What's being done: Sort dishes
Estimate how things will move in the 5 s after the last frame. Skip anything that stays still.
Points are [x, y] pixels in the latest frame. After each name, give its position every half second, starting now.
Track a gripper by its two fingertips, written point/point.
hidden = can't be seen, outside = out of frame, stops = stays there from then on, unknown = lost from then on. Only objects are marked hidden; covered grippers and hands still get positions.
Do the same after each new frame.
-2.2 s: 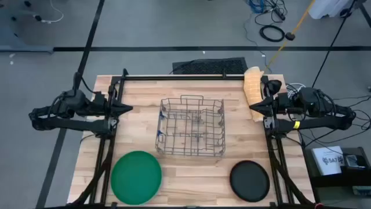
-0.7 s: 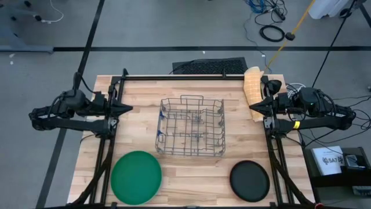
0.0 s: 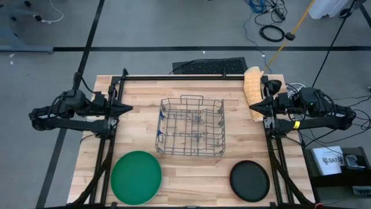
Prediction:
dark green plate: [136, 178] [136, 178] [136, 178] [136, 178] [136, 178] [136, 178] [136, 178] [136, 178] [136, 175] [136, 173] [131, 169]
robot's left gripper: [134, 108]/[134, 108] [131, 94]/[131, 94] [149, 108]/[149, 108] [150, 114]/[150, 114] [150, 111]/[150, 111] [153, 125]/[152, 127] [150, 131]/[149, 139] [139, 146]/[138, 152] [139, 149]/[138, 158] [138, 148]/[138, 151] [131, 142]/[131, 142]
robot's right gripper: [248, 108]/[248, 107] [249, 105]/[249, 105] [235, 106]/[235, 106] [230, 113]/[230, 112] [230, 117]/[230, 116] [229, 120]/[229, 120] [230, 119]/[230, 119] stops

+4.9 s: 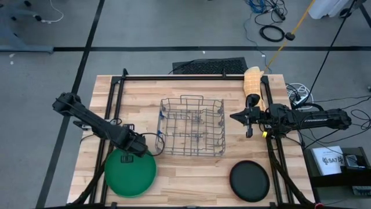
dark green plate: [130, 171] [132, 164] [133, 161] [146, 153] [165, 135] [169, 127] [173, 120] [173, 119] [172, 117] [170, 115] [170, 113]
robot's left gripper: [130, 144]/[130, 144] [132, 135]/[132, 135] [131, 135]/[131, 135] [140, 123]/[140, 123] [163, 107]/[163, 107] [174, 97]/[174, 97] [171, 94]/[171, 94] [173, 93]/[173, 93] [178, 91]/[178, 94] [178, 90]/[177, 95] [170, 84]/[171, 89]
robot's right gripper: [230, 116]/[230, 116] [230, 116]/[230, 116] [230, 116]/[230, 116] [230, 116]/[230, 116] [231, 112]/[231, 112] [228, 107]/[228, 107] [194, 105]/[194, 105] [181, 112]/[181, 112] [178, 115]/[178, 114] stops

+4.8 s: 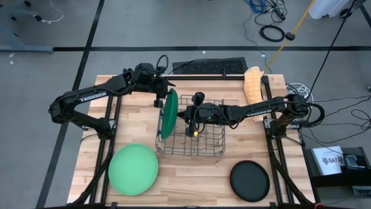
dark green plate: [170, 114] [169, 112] [169, 114] [169, 114] [169, 114] [169, 114] [171, 109] [168, 105] [163, 103] stops
robot's left gripper: [175, 86]/[175, 92] [166, 84]/[166, 90] [165, 96]/[165, 102] [160, 101]/[160, 106] [162, 116]/[163, 125] [168, 120]/[171, 129] [170, 123]/[170, 124] [165, 119]/[165, 119] [162, 119]/[162, 119] [160, 117]/[161, 120] [158, 115]/[161, 120]

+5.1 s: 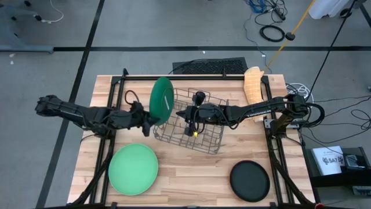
dark green plate: [162, 102] [162, 102] [162, 102] [163, 99] [163, 99] [162, 101] [161, 102] [163, 101] [165, 103] [168, 106] [167, 107]
wire dish rack: [191, 121] [191, 121] [191, 121] [190, 120] [191, 118] [195, 116] [196, 116] stops
robot's left gripper: [157, 114]/[160, 119] [148, 97]/[152, 101] [158, 102]/[161, 106] [162, 109]/[162, 110] [163, 116]/[163, 116] [163, 120]/[163, 121] [164, 119]/[164, 120] [165, 115]/[165, 116] [168, 119]/[168, 119] [170, 121]/[171, 122] [166, 119]/[169, 123]

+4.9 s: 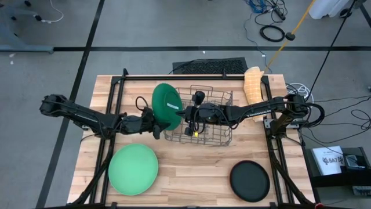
light green plate: [133, 170] [133, 170] [133, 170] [133, 170] [133, 170] [133, 170] [135, 169] [141, 169] [149, 163] [156, 147] [163, 132]
robot's left gripper: [168, 120]/[171, 124] [159, 118]/[162, 122] [152, 117]/[152, 122] [150, 143]/[147, 149] [145, 159]/[144, 166] [150, 147]/[149, 155] [150, 145]/[150, 153] [150, 146]/[150, 146] [150, 141]/[150, 142] [149, 134]/[149, 134] [161, 115]/[161, 115]
robot's right gripper: [177, 113]/[177, 113] [177, 113]/[177, 113] [177, 113]/[177, 113] [175, 123]/[175, 123] [175, 129]/[174, 128] [174, 129]/[174, 127] [174, 129]/[174, 127] [174, 129]/[174, 127] [174, 129]/[174, 127] [174, 129]/[174, 126] [172, 123]/[172, 121]

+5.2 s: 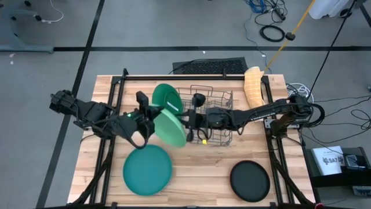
light green plate: [166, 125] [175, 118] [183, 117] [187, 107] [186, 106] [185, 105] [189, 110] [194, 114] [201, 113] [197, 114] [194, 115]
robot's left gripper: [164, 107]/[164, 107] [177, 97]/[177, 98] [201, 94]/[201, 95] [206, 92]/[206, 92] [200, 94]/[201, 97] [200, 94]/[202, 98] [200, 101]/[202, 105] [210, 104]/[212, 108] [219, 104]/[220, 108] [216, 108]/[217, 111] [204, 105]/[207, 112]
robot's right gripper: [174, 117]/[174, 115] [184, 115]/[185, 113] [188, 115]/[189, 113] [195, 106]/[196, 105] [193, 105]/[194, 103] [192, 105]/[194, 103] [194, 111]/[195, 109] [201, 114]/[202, 112] [208, 113]/[209, 111] [207, 114]/[208, 112] [201, 113]/[202, 111]

